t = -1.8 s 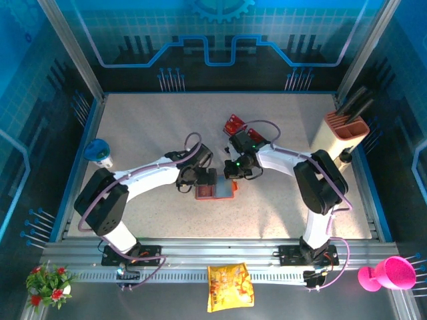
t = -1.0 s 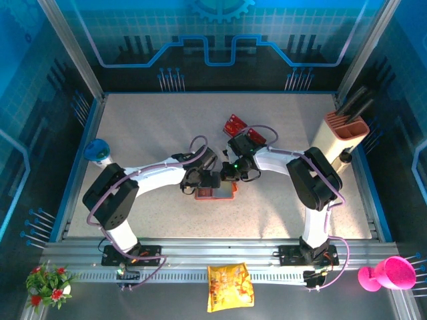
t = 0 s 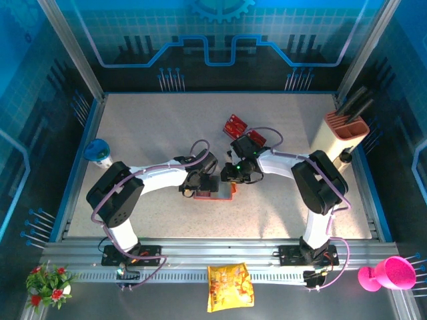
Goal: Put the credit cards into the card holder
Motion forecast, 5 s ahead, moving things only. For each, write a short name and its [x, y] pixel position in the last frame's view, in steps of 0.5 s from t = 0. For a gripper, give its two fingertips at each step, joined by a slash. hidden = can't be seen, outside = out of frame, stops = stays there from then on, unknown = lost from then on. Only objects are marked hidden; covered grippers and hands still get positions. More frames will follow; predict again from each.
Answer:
robot's left gripper: [189, 187]/[212, 188] [189, 187]/[212, 188] [183, 183]/[206, 183] [166, 178]/[190, 175] [166, 180]/[190, 175] [169, 183]/[192, 179] [177, 179]/[200, 175] [179, 180]/[201, 176] [187, 179]/[207, 172] [189, 180]/[209, 173] [190, 181]/[210, 173]
robot's right gripper: [223, 181]/[228, 181] [220, 181]/[223, 182] [214, 177]/[220, 179] [196, 172]/[204, 174] [190, 182]/[198, 184] [196, 165]/[204, 168] [211, 156]/[218, 159] [225, 171]/[232, 173] [227, 183]/[231, 183] [221, 186]/[223, 186] [222, 191]/[224, 191]

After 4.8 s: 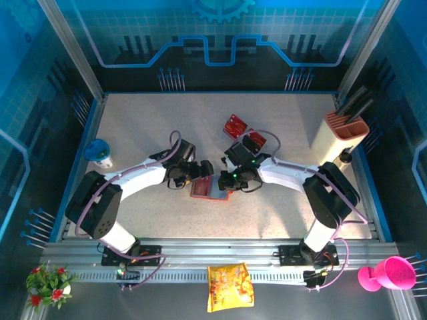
red card holder wallet: [211, 187] [211, 187] [211, 187] [211, 187] [211, 187] [211, 187] [212, 187] [218, 187] [220, 187] [217, 187] [214, 186]
robot's left gripper: [190, 180]/[210, 173] [190, 183]/[210, 175] [192, 182]/[212, 175] [196, 181]/[217, 175] [194, 179]/[215, 173] [192, 180]/[213, 176] [194, 181]/[215, 178] [204, 180]/[222, 173] [207, 178]/[224, 170] stops
robot's right gripper: [221, 188]/[223, 188] [224, 195]/[226, 195] [224, 195]/[225, 195] [224, 195]/[225, 195] [224, 195]/[225, 195] [224, 195]/[225, 195] [224, 195]/[225, 195] [224, 195]/[225, 195] [226, 185]/[232, 185] [231, 189]/[240, 189] [231, 190]/[232, 190]

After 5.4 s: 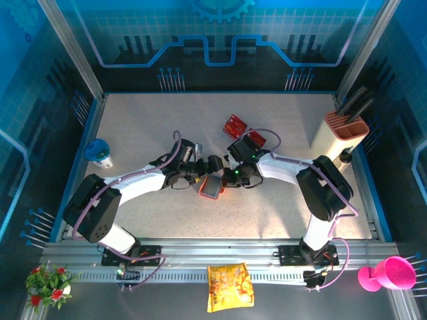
robot's left gripper: [206, 175]/[223, 167] [213, 171]/[229, 163] [215, 177]/[232, 169] [213, 184]/[231, 177] [208, 163]/[225, 154] [193, 166]/[210, 155] [192, 170]/[209, 159] [173, 177]/[193, 166] [170, 180]/[190, 169] [176, 180]/[196, 172] [185, 180]/[206, 176]
robot's right gripper: [224, 186]/[224, 186] [229, 176]/[237, 178] [235, 182]/[243, 183] [237, 185]/[246, 187] [223, 185]/[232, 186] [223, 188]/[226, 188] [225, 177]/[231, 177] [210, 172]/[214, 172] [208, 180]/[210, 180] [218, 191]/[220, 190] [218, 190]/[220, 190]

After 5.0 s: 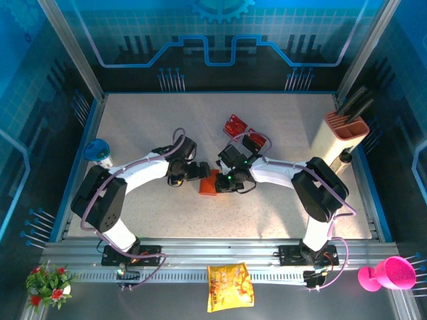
robot's left gripper: [184, 180]/[206, 175] [186, 184]/[207, 183] stops
robot's right gripper: [218, 190]/[220, 190] [219, 189]/[221, 189] [223, 180]/[230, 180] [219, 178]/[226, 179] [222, 181]/[223, 181] [222, 180]/[225, 180] [222, 180]/[224, 180] [223, 181]/[224, 181] [220, 180]/[220, 180] [217, 181]/[217, 181] [217, 182]/[217, 182]

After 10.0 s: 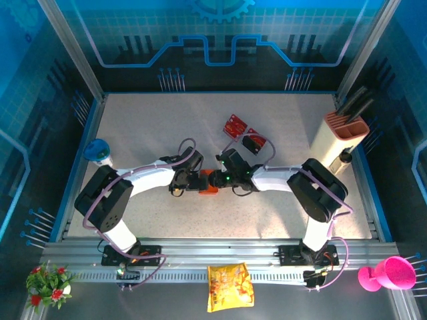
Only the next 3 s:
robot's left gripper: [180, 187]/[203, 187] [180, 185]/[202, 184] [169, 140]/[193, 138] [132, 148]/[157, 147] [131, 158]/[154, 156] [139, 150]/[161, 150] [140, 146]/[162, 146]
robot's right gripper: [212, 181]/[218, 180] [219, 165]/[234, 167] [251, 143]/[272, 147] [273, 149]/[297, 151] [284, 146]/[308, 148] [280, 150]/[303, 149] [279, 148]/[302, 147]

